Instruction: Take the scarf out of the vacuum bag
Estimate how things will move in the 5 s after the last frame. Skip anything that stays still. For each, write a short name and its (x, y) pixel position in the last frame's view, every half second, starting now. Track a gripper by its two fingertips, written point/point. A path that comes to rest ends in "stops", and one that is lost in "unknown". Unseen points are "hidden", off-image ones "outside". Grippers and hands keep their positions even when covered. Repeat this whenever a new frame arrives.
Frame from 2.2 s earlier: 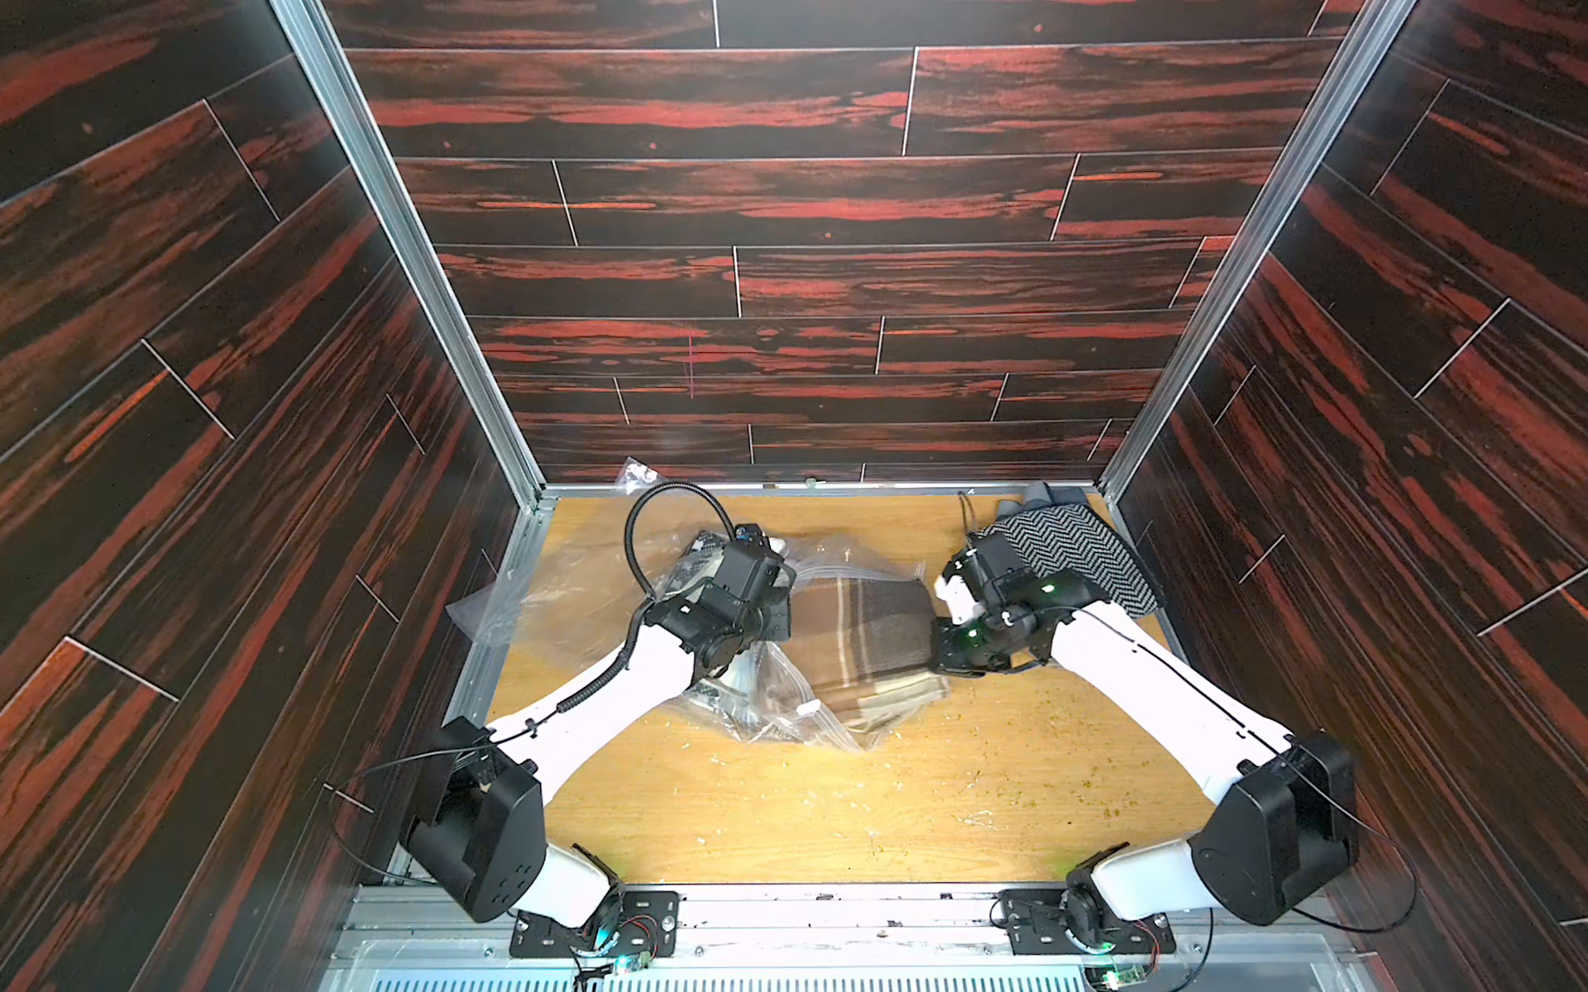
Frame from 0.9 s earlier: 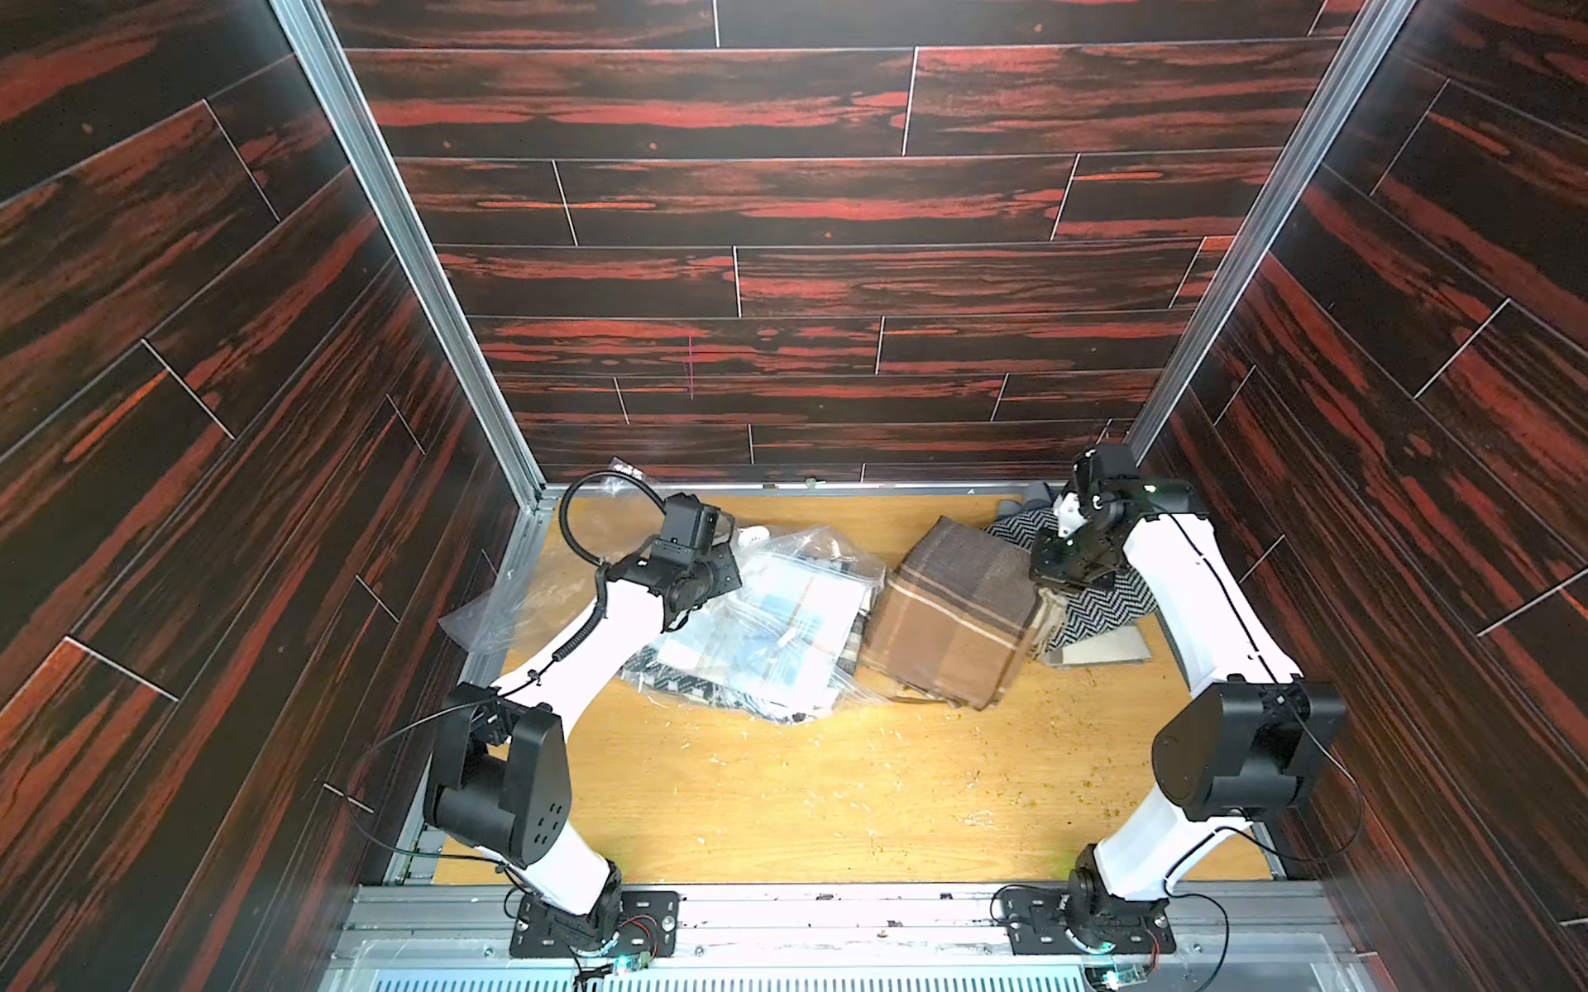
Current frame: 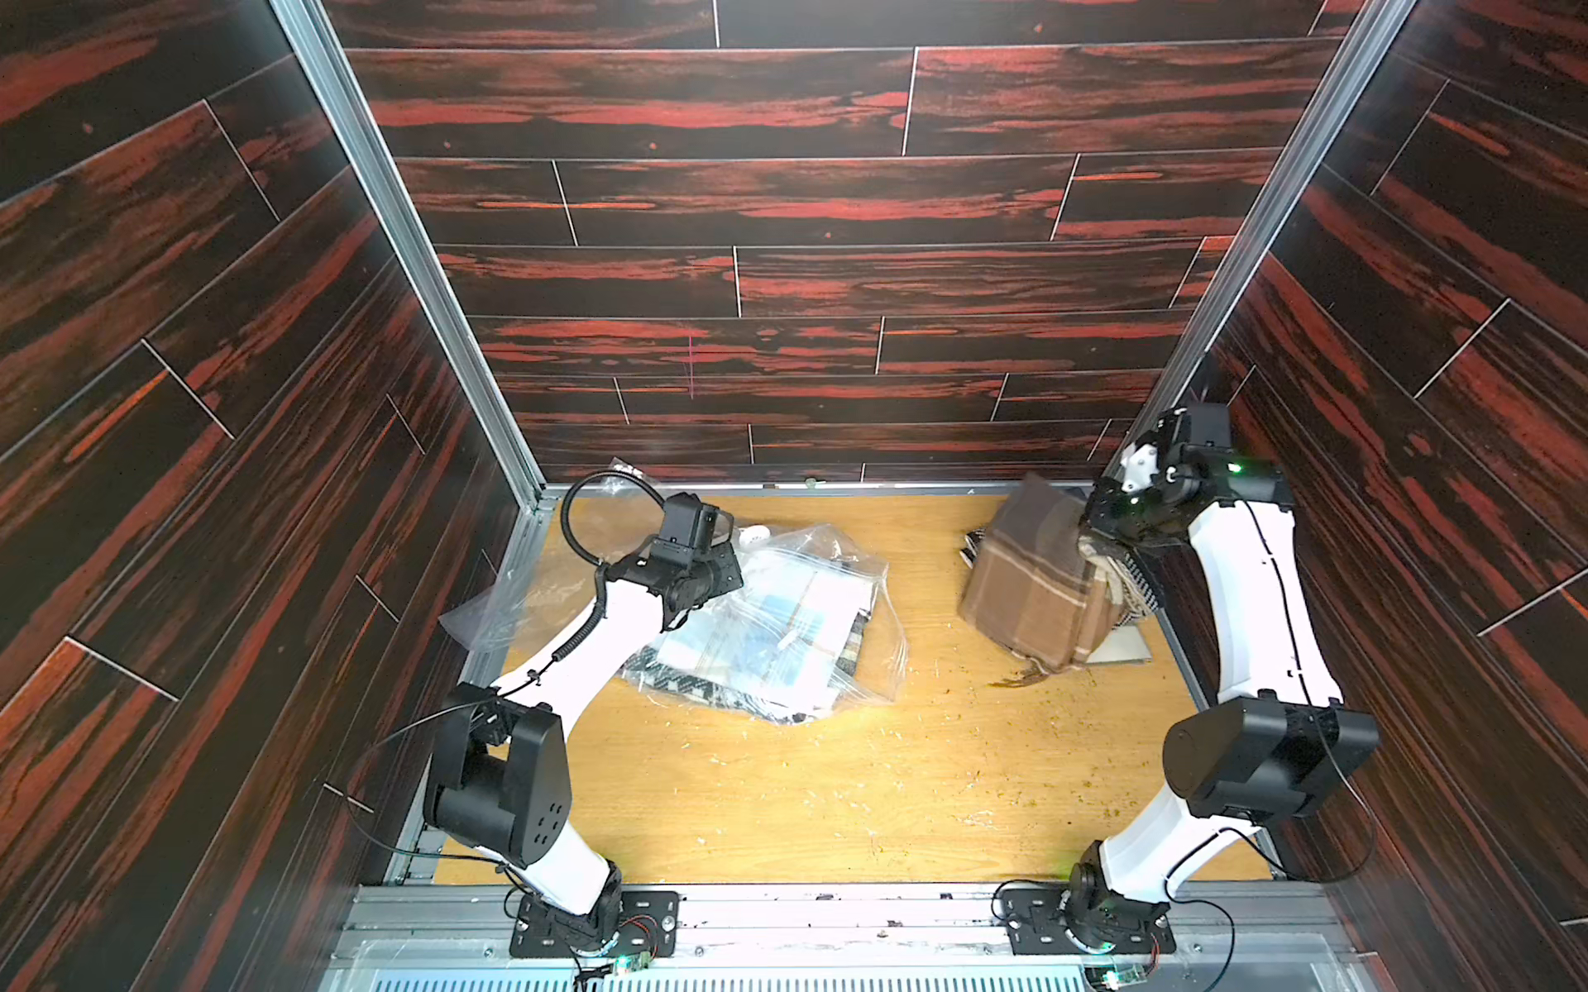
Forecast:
robot's left gripper: (722, 570)/(723, 570) (729, 568)/(730, 567) (751, 566)/(752, 565) (779, 583)/(780, 583) (787, 593)/(788, 594) (791, 602)/(792, 602) (780, 606)/(781, 606) (791, 616)/(793, 617) (803, 627)/(804, 627) stops
robot's right gripper: (1085, 529)/(1087, 530) (1104, 538)/(1105, 539) (1130, 542)/(1132, 543) (1118, 543)/(1144, 566) (1112, 527)/(1157, 566) (1031, 500)/(1075, 527) (938, 567)/(965, 579) (870, 639)/(889, 644) (834, 648)/(854, 655) (825, 649)/(846, 658) (816, 642)/(836, 651)

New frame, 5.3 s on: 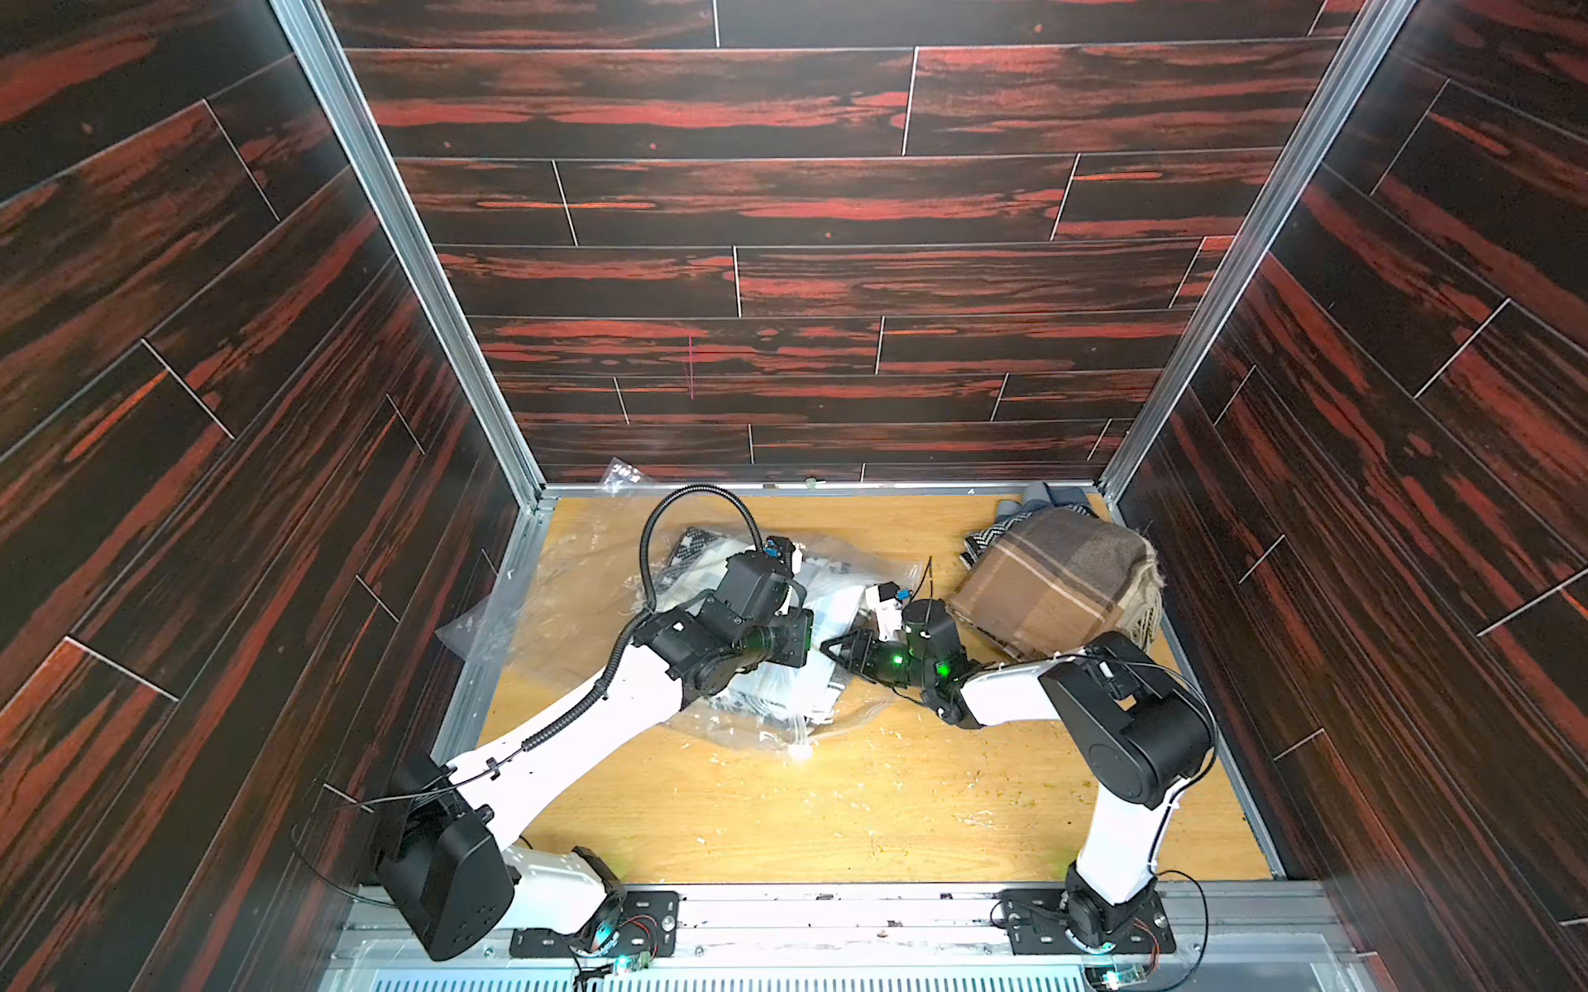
light blue and white plaid scarf: (774, 635) (773, 635) (772, 635) (772, 635) (772, 635) (772, 632) (764, 613) (769, 605) (804, 618) (839, 622) (912, 619)
robot's left gripper: (803, 626)/(804, 626) (803, 625)/(804, 625) (803, 625)/(804, 625) (802, 624)/(803, 624) (800, 624)/(802, 624) (802, 617)/(803, 617) (780, 576)/(781, 576) (786, 549)/(787, 548) (787, 565)/(789, 565) (784, 577)/(785, 577) (782, 577)/(784, 577)
robot's right gripper: (821, 647)/(829, 651) (807, 627)/(809, 628) (806, 635)/(817, 638) (808, 641)/(822, 646) (805, 645)/(811, 648) (807, 641)/(808, 641) (802, 597)/(803, 598) (824, 590)/(825, 590) (860, 612)/(861, 612) (904, 620)/(906, 620) (974, 608)/(976, 608)

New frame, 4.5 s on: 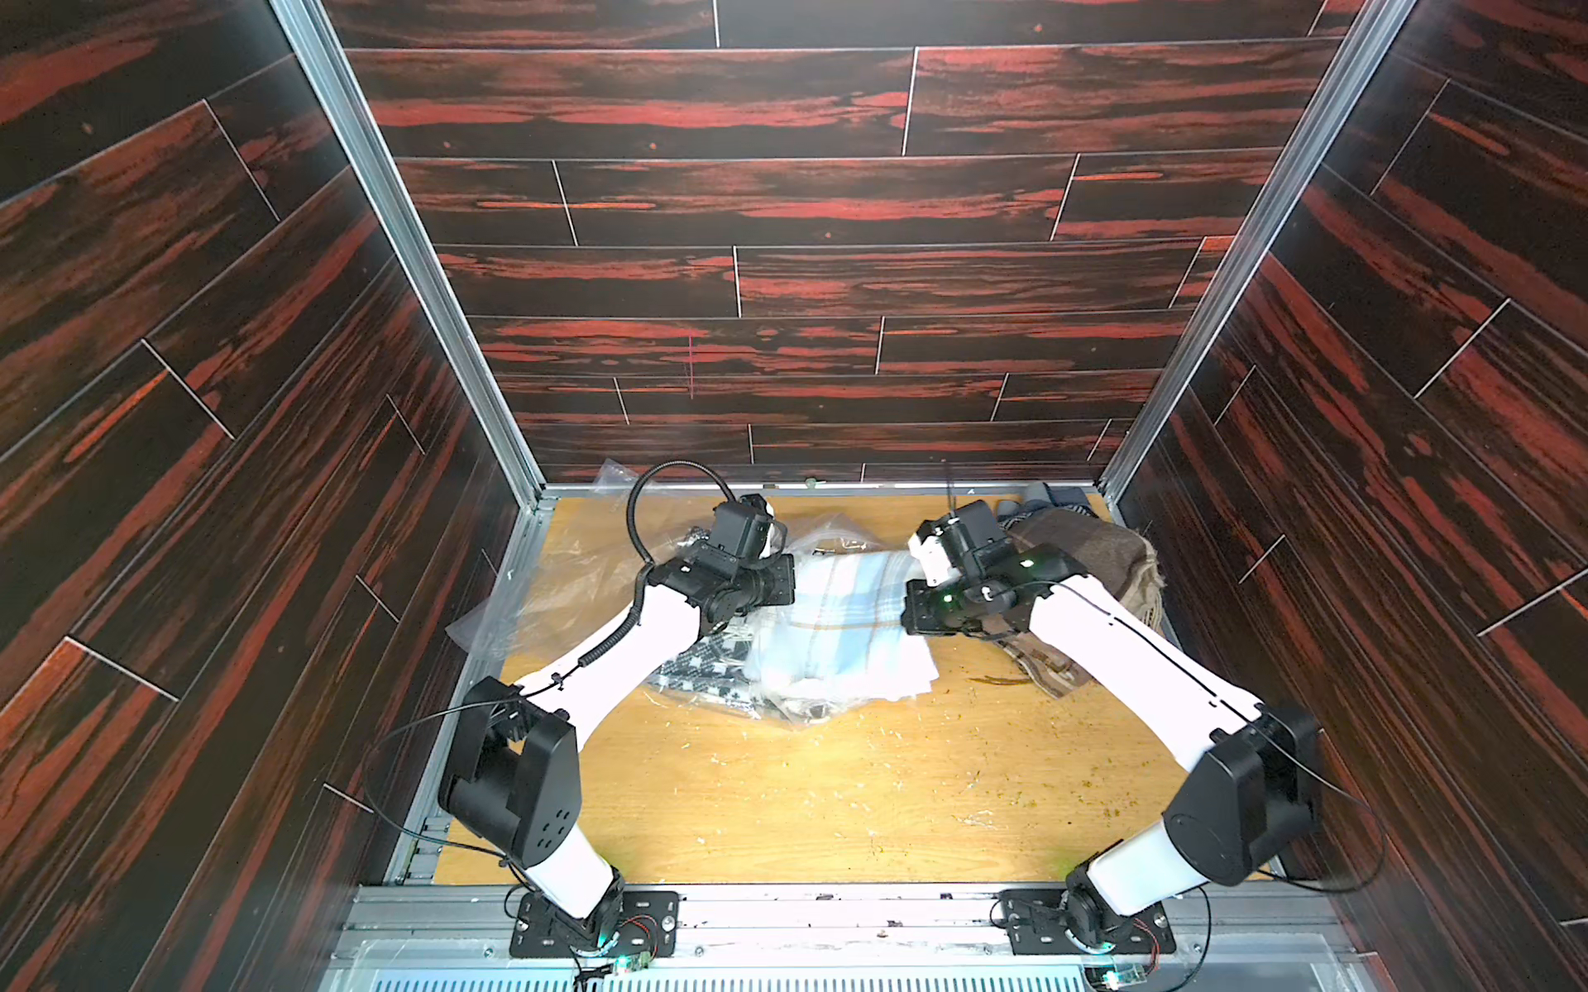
light blue and white plaid scarf: (839, 622) (912, 619) (983, 602) (1010, 581) (1038, 558) (1064, 567) (1076, 578) stops
robot's left gripper: (784, 577)/(785, 577) (782, 577)/(784, 577) (785, 577)/(786, 577) (787, 578)/(788, 578) (789, 578)/(790, 578) (789, 578)/(790, 578) (790, 578)/(791, 578) (791, 578)/(792, 578) (794, 579)/(795, 578) (797, 585)/(798, 584) (811, 597)/(812, 598)
robot's right gripper: (904, 620)/(906, 620) (974, 608)/(976, 608) (1030, 586)/(1032, 586) (1048, 567)/(1051, 567) (1073, 531)/(1075, 531) (1111, 545)/(1114, 545) (1117, 536)/(1179, 550) (1099, 537)/(1163, 563) (982, 551)/(1029, 573) (887, 583)/(914, 598) (840, 623)/(860, 639)

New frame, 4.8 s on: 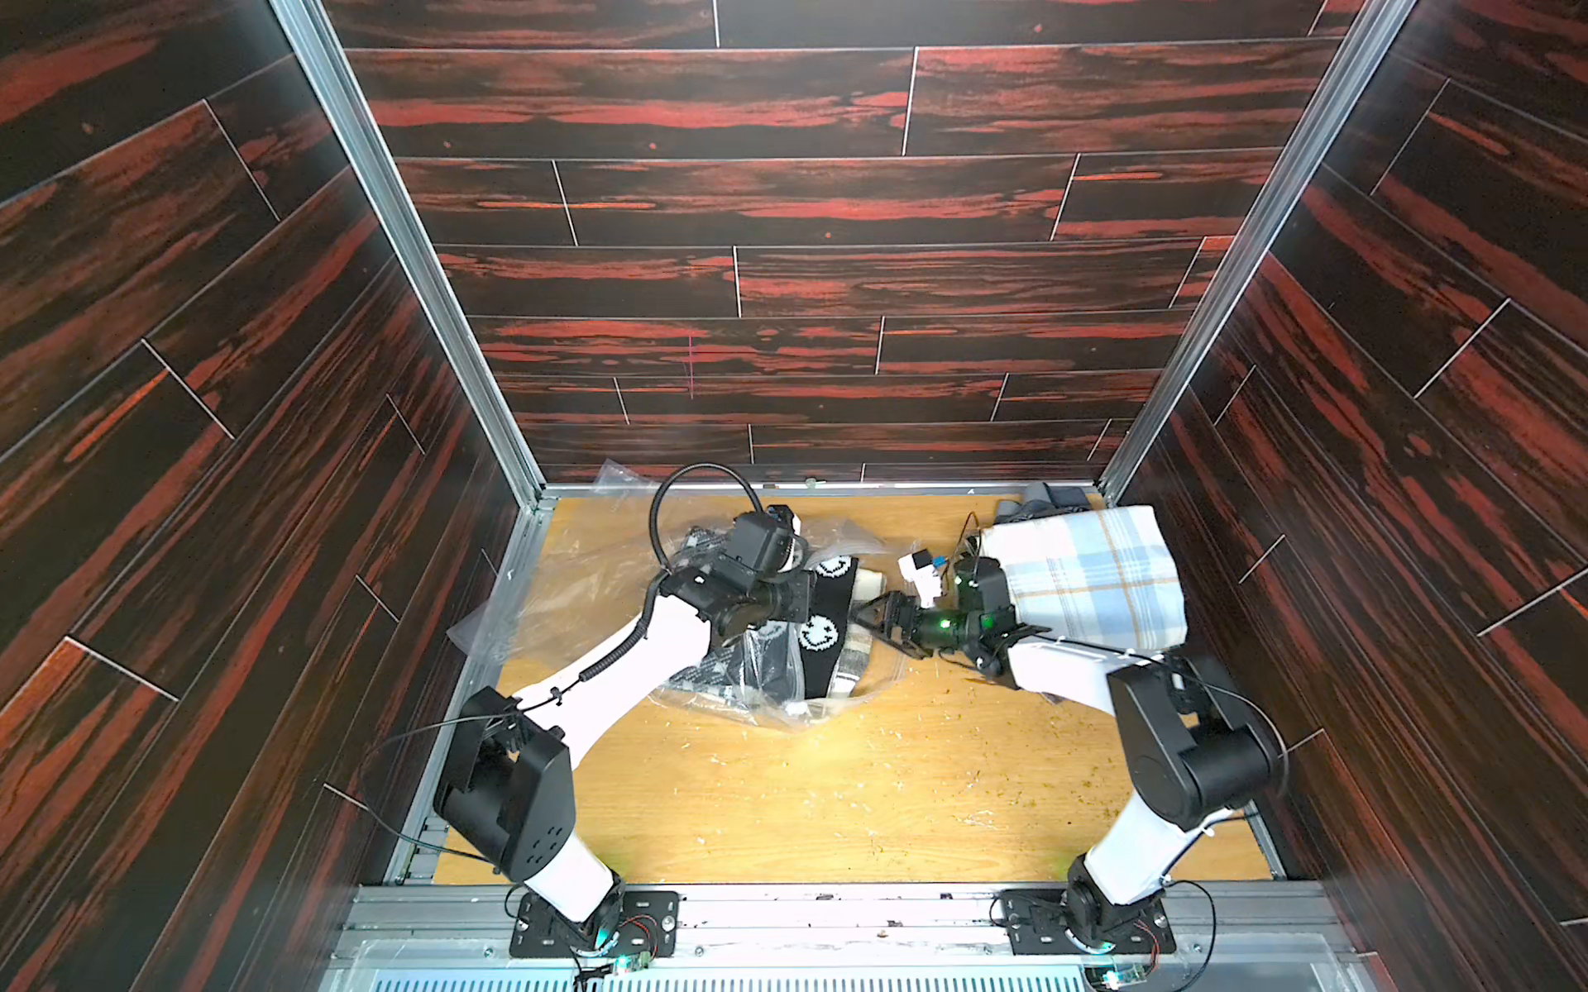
black and white smiley houndstooth scarf: (759, 627) (757, 622) (757, 622) (757, 622) (757, 622) (757, 622) (760, 624) (766, 629) (782, 636) (814, 642) (857, 638)
robot's right gripper: (850, 615)/(871, 631) (827, 633)/(845, 648) (810, 634)/(828, 650) (793, 631)/(811, 649) (800, 641)/(807, 652) (807, 641)/(809, 642) (805, 628)/(806, 629) (806, 634)/(806, 634) (825, 638)/(826, 638) (874, 638)/(875, 638) (909, 628)/(911, 628)

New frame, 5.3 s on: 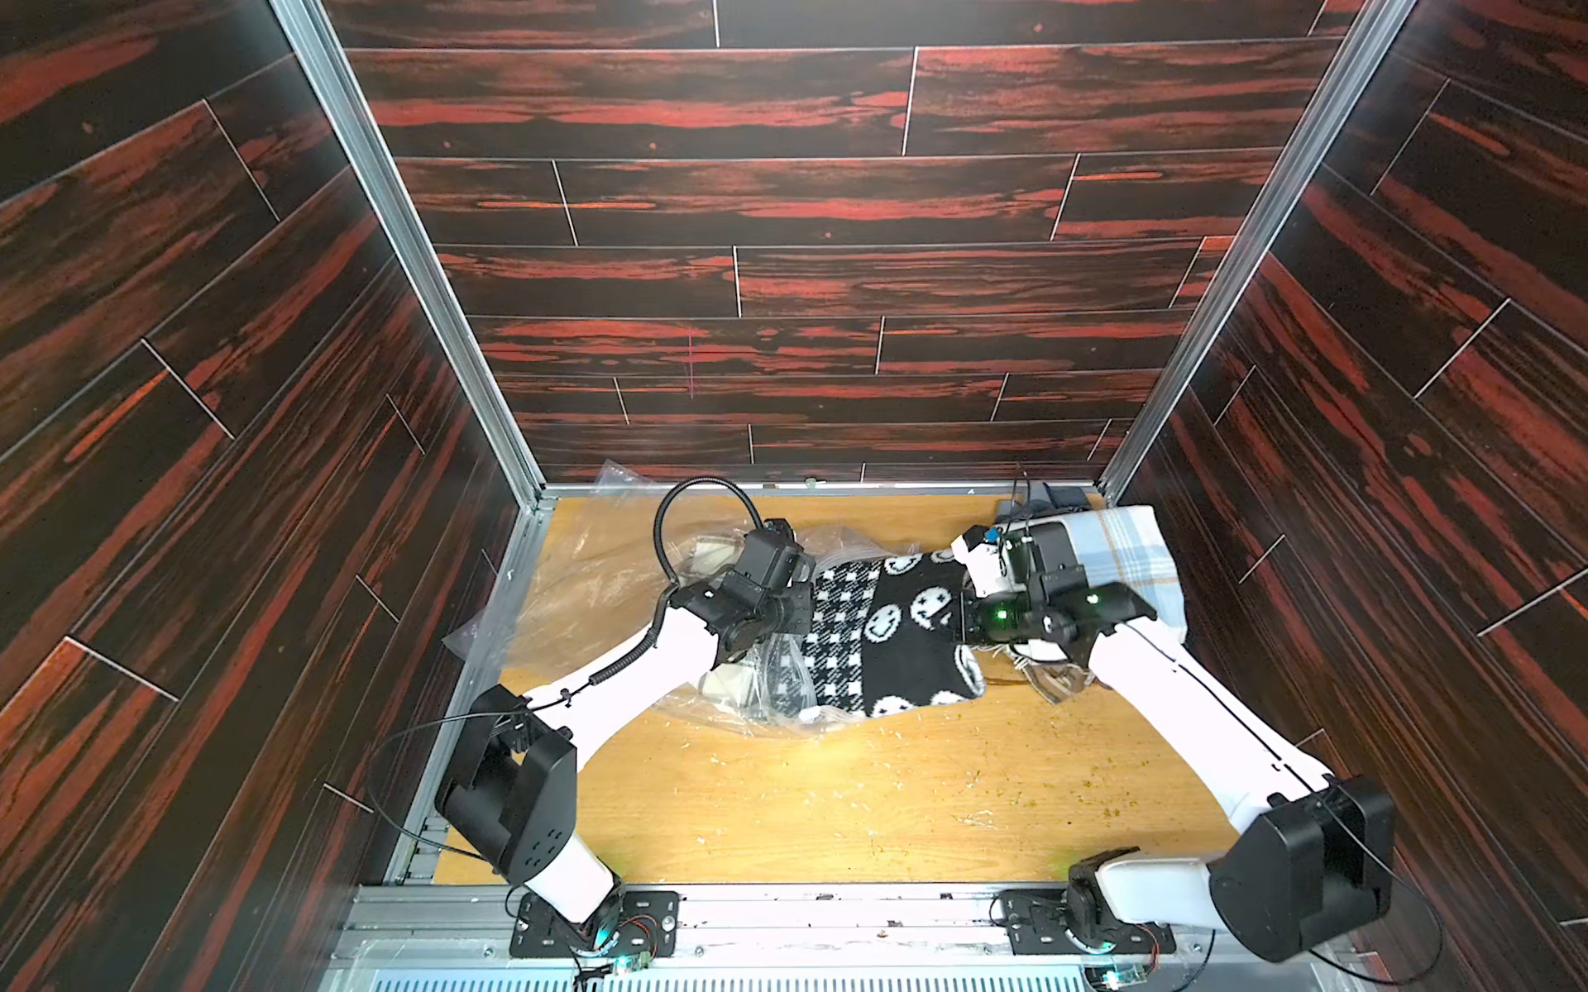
black and white smiley houndstooth scarf: (881, 635) (932, 625) (998, 590) (1045, 566) (1069, 563) (1085, 566) (1087, 580) stops
robot's right gripper: (933, 621)/(936, 621) (994, 605)/(998, 605) (1041, 559)/(1045, 559) (1082, 523)/(1086, 523) (1139, 539)/(1143, 540) (1190, 534)/(1194, 535) (1158, 523)/(1227, 553) (1147, 517)/(1214, 549) (1074, 523)/(1135, 547) (967, 553)/(1010, 563) (901, 642)/(931, 653)

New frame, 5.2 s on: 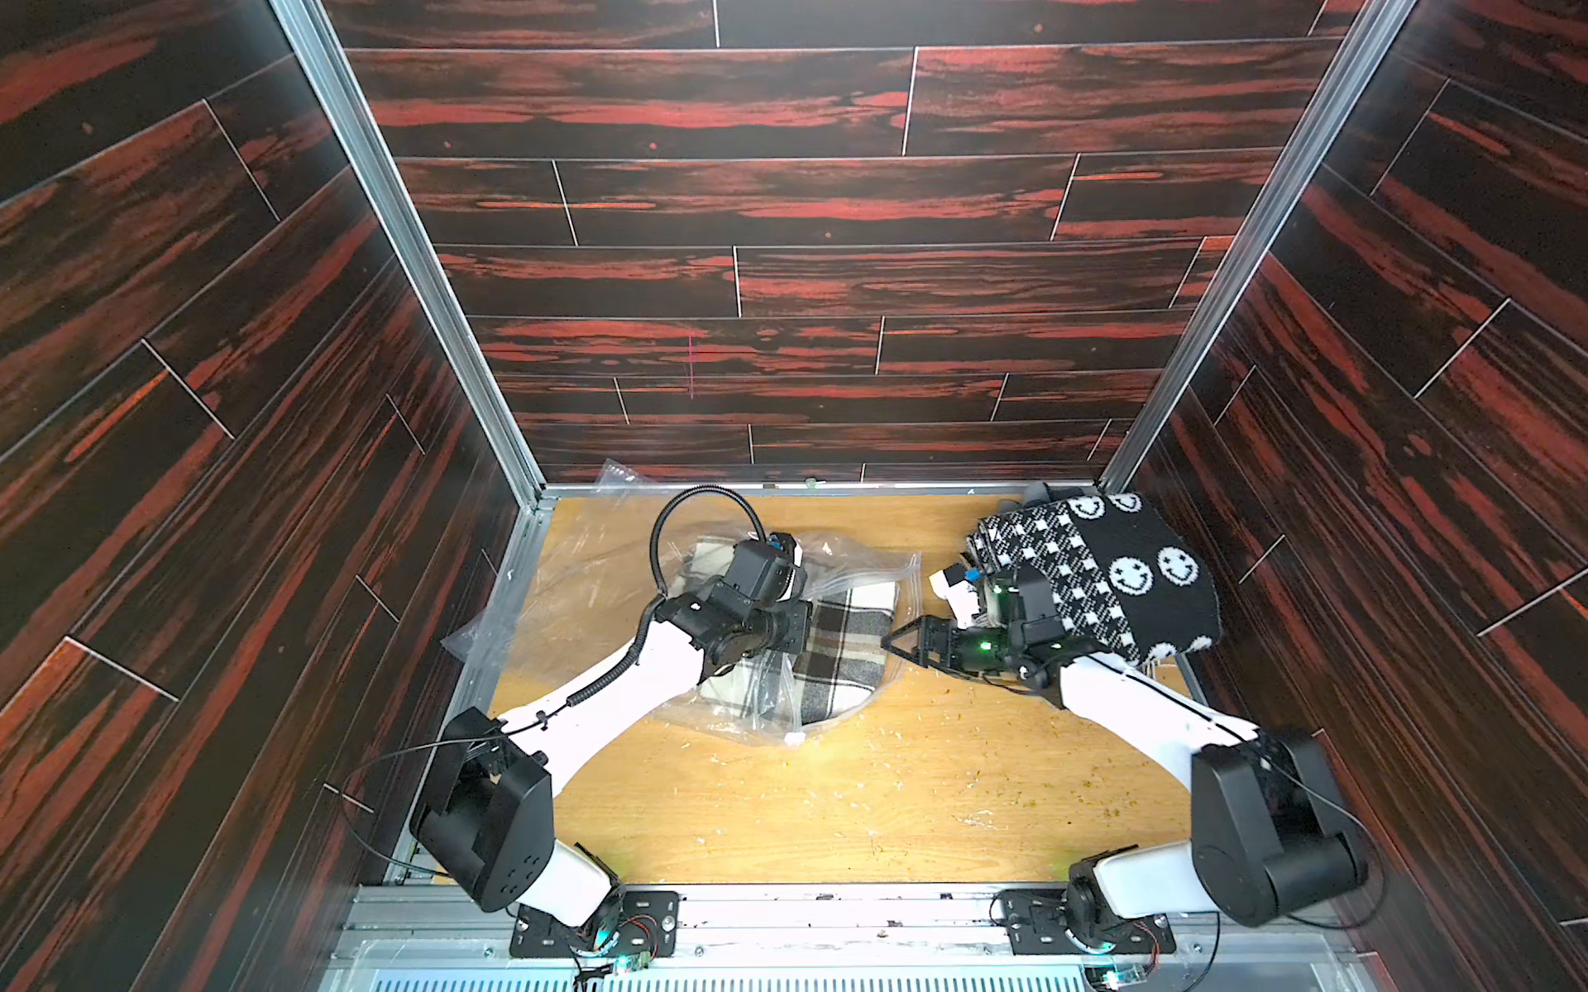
grey and cream plaid scarf: (789, 632) (786, 634) (784, 635) (783, 636) (781, 637) (780, 637) (782, 637) (790, 635) (799, 635) (832, 635) (856, 635)
robot's right gripper: (882, 643)/(911, 653) (871, 643)/(902, 656) (858, 642)/(888, 655) (854, 635)/(878, 653) (841, 640)/(857, 654) (842, 640)/(845, 643) (842, 629)/(844, 631) (843, 609)/(844, 610) (853, 600)/(855, 601) (876, 596)/(878, 597) (921, 592)/(923, 593)

